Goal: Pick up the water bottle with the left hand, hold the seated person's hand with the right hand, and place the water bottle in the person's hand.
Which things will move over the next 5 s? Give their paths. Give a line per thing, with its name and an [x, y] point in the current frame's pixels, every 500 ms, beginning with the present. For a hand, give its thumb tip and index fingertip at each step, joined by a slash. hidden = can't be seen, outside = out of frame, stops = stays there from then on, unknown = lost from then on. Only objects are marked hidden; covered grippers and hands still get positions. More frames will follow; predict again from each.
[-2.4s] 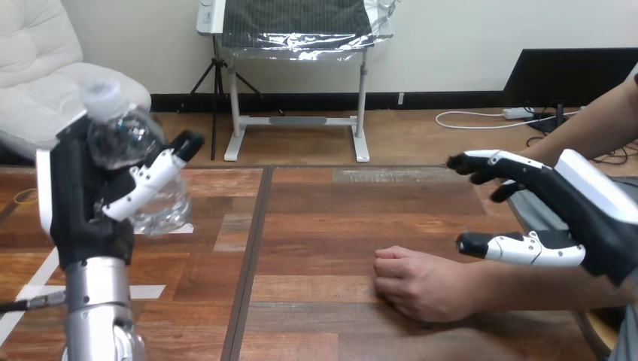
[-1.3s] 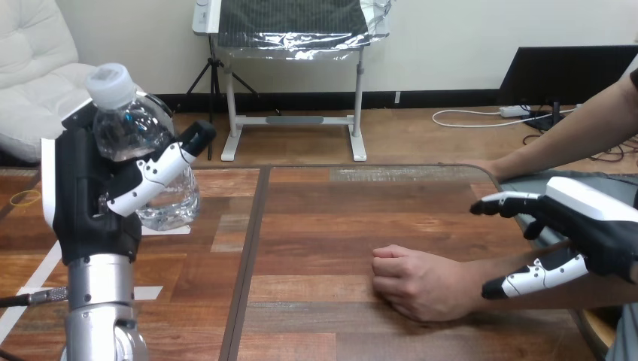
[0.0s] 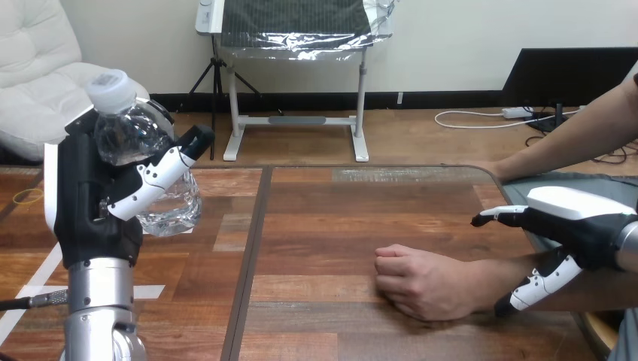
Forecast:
clear plastic water bottle: [148, 158] [150, 158] [150, 158] [148, 158] [146, 158] [142, 157] [136, 156] [130, 155] [128, 155] stops
left robot hand: [208, 133]/[170, 117] [211, 134]/[173, 118] [211, 134]/[173, 118] [209, 133]/[172, 117] [207, 133]/[170, 117] [203, 132]/[167, 116] [198, 131]/[162, 115] [193, 129]/[157, 114] stops
right robot hand: [496, 311]/[473, 221] [498, 317]/[472, 227] [501, 326]/[471, 236] [503, 330]/[473, 241] [505, 332]/[475, 246] [505, 333]/[478, 250] [502, 332]/[480, 253] [499, 331]/[482, 256] [494, 328]/[482, 258] [488, 323]/[480, 258] [482, 317]/[477, 258]

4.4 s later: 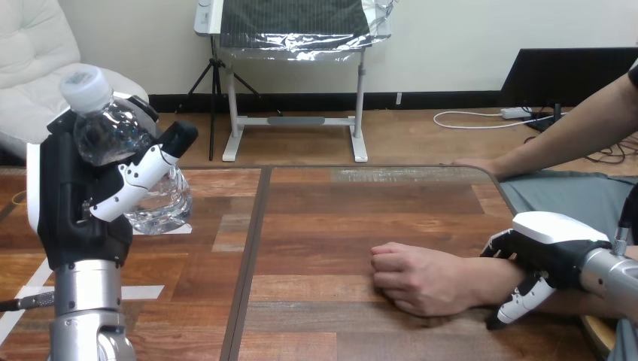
clear plastic water bottle: [129, 155] [125, 154] [125, 154] [124, 154] [123, 154] [118, 153] [115, 153] stops
left robot hand: [192, 130]/[155, 114] [189, 128]/[153, 112] [188, 128]/[153, 112] [188, 128]/[152, 112] [187, 127]/[151, 111] [181, 125]/[146, 111] [178, 124]/[143, 111] stops
right robot hand: [489, 325]/[480, 258] [484, 319]/[478, 258] [477, 315]/[476, 257] [470, 311]/[474, 256] [469, 310]/[471, 253] [467, 310]/[467, 250] [466, 310]/[466, 248] [466, 314]/[466, 249] [470, 320]/[467, 253] [476, 329]/[470, 260] [480, 332]/[474, 264]
person's left hand: [382, 247]/[376, 263] [380, 247]/[375, 263] [379, 247]/[374, 263] [377, 247]/[371, 262] [375, 245]/[369, 261] [372, 243]/[365, 259] [371, 241]/[364, 258] [372, 240]/[364, 258] [374, 240]/[365, 258] stops

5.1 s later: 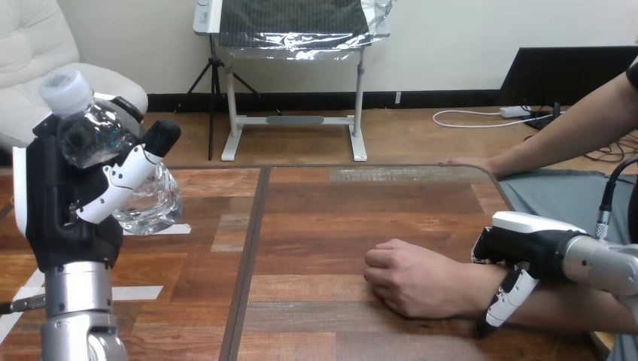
clear plastic water bottle: [114, 156] [118, 157] [125, 158] [134, 158] [144, 159] [152, 161] [168, 166] [176, 168] [180, 166] [193, 162] [214, 155]
left robot hand: [174, 128]/[142, 115] [178, 128]/[145, 117] [184, 130]/[152, 118] [193, 131]/[160, 119] [202, 132]/[170, 121] [209, 137]/[178, 124] [225, 142]/[194, 129] [232, 143]/[202, 132] [234, 141]/[205, 130] [243, 136]/[216, 126] [262, 130]/[234, 121]
right robot hand: [480, 332]/[475, 264] [479, 324]/[475, 258] [477, 316]/[474, 250] [474, 308]/[471, 242] [472, 303]/[470, 237] [468, 294]/[468, 228] [462, 283]/[464, 218] [455, 270]/[458, 207] [450, 260]/[453, 196] [445, 254]/[448, 190] [437, 250]/[440, 186]
person's left hand: [380, 244]/[369, 261] [376, 239]/[364, 256] [370, 227]/[351, 245] [365, 215]/[339, 235] [364, 205]/[333, 231] [362, 192]/[328, 224] [359, 182]/[322, 218] [355, 167]/[315, 208] [351, 155]/[308, 198] [346, 148]/[302, 195] [338, 146]/[294, 201]

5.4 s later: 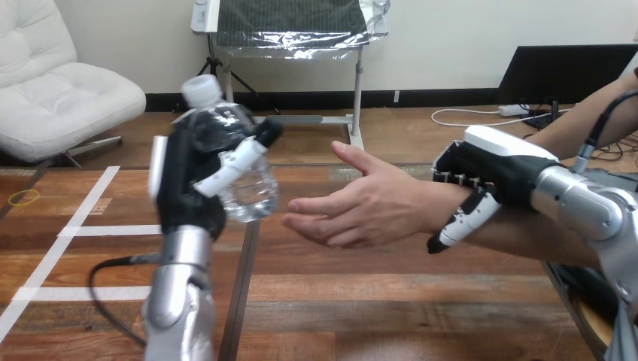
clear plastic water bottle: [231, 150] [265, 148] [282, 144] [285, 135] [289, 133] [292, 133] [295, 132] [305, 130] [314, 132] [321, 140] [328, 155]
left robot hand: [277, 125]/[249, 117] [308, 123]/[282, 114] [325, 119]/[301, 109] [329, 107]/[305, 100] [333, 104]/[309, 97] [336, 104]/[312, 97] [340, 105]/[316, 97] [354, 112]/[329, 95] [359, 119]/[340, 87] [340, 121]/[335, 82] [296, 115]/[312, 82]
right robot hand: [431, 247]/[435, 182] [417, 242]/[421, 179] [405, 239]/[410, 178] [401, 237]/[406, 174] [399, 237]/[404, 174] [398, 237]/[403, 174] [398, 237]/[403, 175] [401, 240]/[406, 179] [403, 243]/[409, 182] [401, 244]/[407, 187] [400, 238]/[401, 192]
person's left hand: [332, 145]/[288, 205] [319, 143]/[278, 208] [315, 142]/[274, 197] [319, 136]/[279, 187] [322, 134]/[282, 185] [325, 133]/[284, 185] [328, 133]/[287, 185] [339, 137]/[294, 184] [348, 143]/[300, 186] [354, 154]/[302, 196] [362, 170]/[302, 209]

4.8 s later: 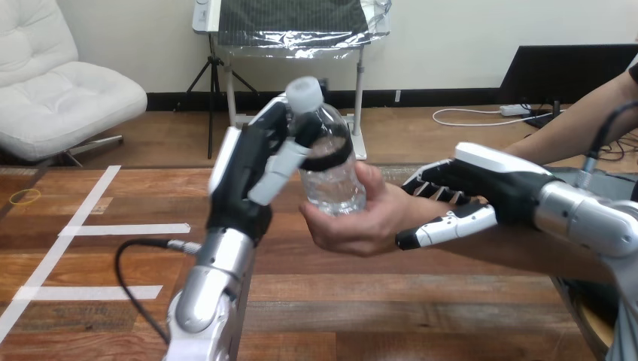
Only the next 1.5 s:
clear plastic water bottle: [325, 150] [332, 162] [339, 170] [344, 173]
left robot hand: [315, 120]/[321, 86] [276, 113]/[300, 76] [248, 117]/[280, 72] [232, 122]/[270, 73]
right robot hand: [398, 241]/[403, 190] [405, 236]/[403, 192] [416, 227]/[414, 182] [425, 216]/[424, 169]
person's left hand: [359, 164]/[301, 205] [366, 177]/[307, 214] [373, 185]/[315, 219] [378, 187]/[320, 221]

